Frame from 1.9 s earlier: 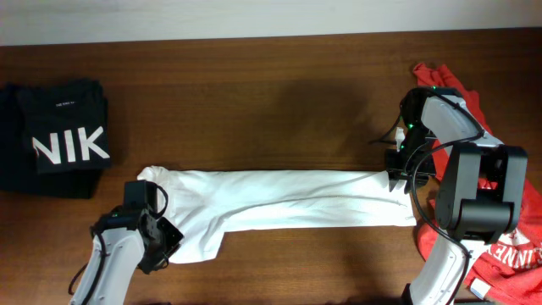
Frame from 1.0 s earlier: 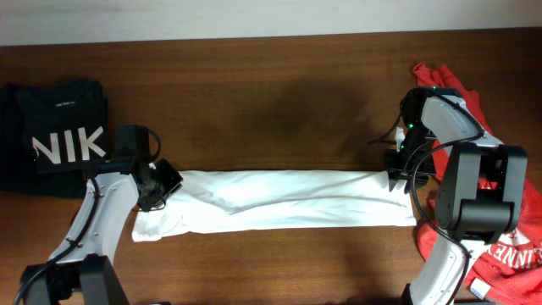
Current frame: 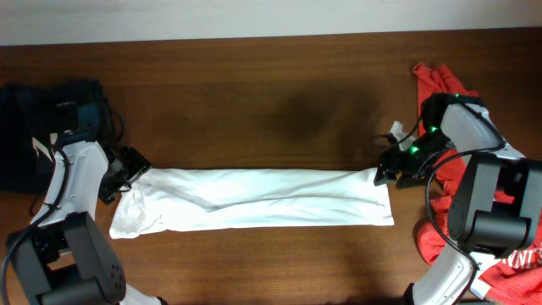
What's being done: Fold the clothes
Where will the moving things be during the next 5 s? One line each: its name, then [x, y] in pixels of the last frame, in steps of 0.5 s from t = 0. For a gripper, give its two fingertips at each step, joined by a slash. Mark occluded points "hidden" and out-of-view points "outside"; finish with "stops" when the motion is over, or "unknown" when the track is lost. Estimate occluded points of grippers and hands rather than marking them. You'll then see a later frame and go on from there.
white shirt: [248, 199] [254, 198] [273, 194] [252, 197] stops
robot's left gripper: [116, 193]/[140, 171] [117, 196]/[142, 174] [119, 201]/[144, 180] [118, 201]/[144, 179] [118, 204]/[145, 182] [119, 205]/[145, 182] [119, 205]/[145, 183] [118, 205]/[146, 184] [119, 207]/[146, 185] [138, 201]/[172, 184] [171, 212]/[192, 197]
robot's right gripper: [375, 184]/[395, 187] [363, 205]/[364, 205] [372, 176]/[372, 176] [301, 188]/[302, 187] [289, 182]/[307, 178] [290, 177]/[294, 176] [281, 168]/[282, 168] [299, 182]/[306, 181] [269, 188]/[281, 186] [318, 163]/[338, 161] [324, 161]/[344, 159]

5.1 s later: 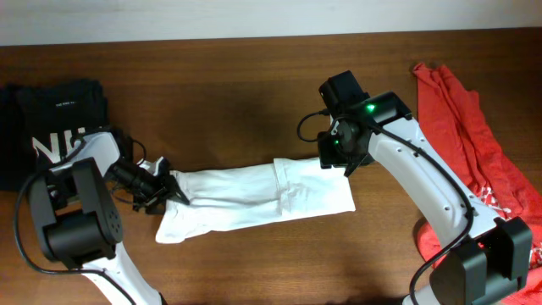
white shirt: [253, 197] [231, 189] [202, 182] [220, 183] [220, 181] [221, 182] [229, 189] [234, 195] [226, 189] [159, 143] [57, 103]
robot's left gripper: [176, 209]/[188, 202] [145, 192]/[145, 192] [183, 155]/[184, 155] [222, 168]/[223, 168] [224, 152]/[236, 152] [179, 143]/[191, 141] [188, 202]/[188, 202] [196, 138]/[218, 137] [245, 173]/[248, 173] [154, 104]/[155, 104] [33, 73]/[35, 72]
robot's right gripper: [324, 160]/[345, 159] [361, 151]/[382, 153] [375, 155]/[396, 157] [375, 155]/[396, 157] [366, 156]/[386, 157] [243, 195]/[256, 189] [311, 178]/[325, 175] [332, 176]/[350, 173] [333, 176]/[351, 174] [362, 173]/[381, 173] [363, 173]/[382, 173]

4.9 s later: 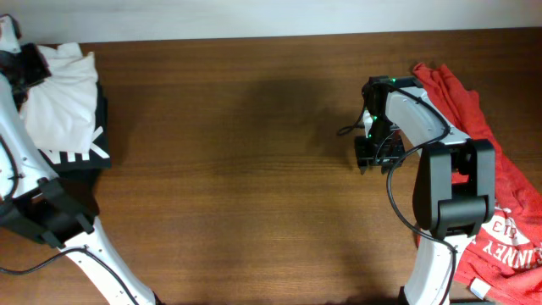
white shirt: [59, 101] [50, 111] [46, 115] stops
robot's left gripper: [43, 71]/[44, 71] outside/[20, 52] [137, 97]/[179, 92] [161, 169]/[204, 170] [116, 201]/[169, 195] [114, 208]/[167, 202] [115, 208]/[168, 202] [115, 208]/[168, 202] [115, 208]/[168, 202] [129, 212]/[176, 206] [146, 195]/[190, 195]
robot's right gripper: [362, 173]/[382, 173] [363, 176]/[383, 176] [358, 175]/[390, 178] [379, 165]/[416, 166] [390, 204]/[439, 200] [394, 210]/[444, 205] [379, 187]/[427, 177] [375, 188]/[420, 181] stops

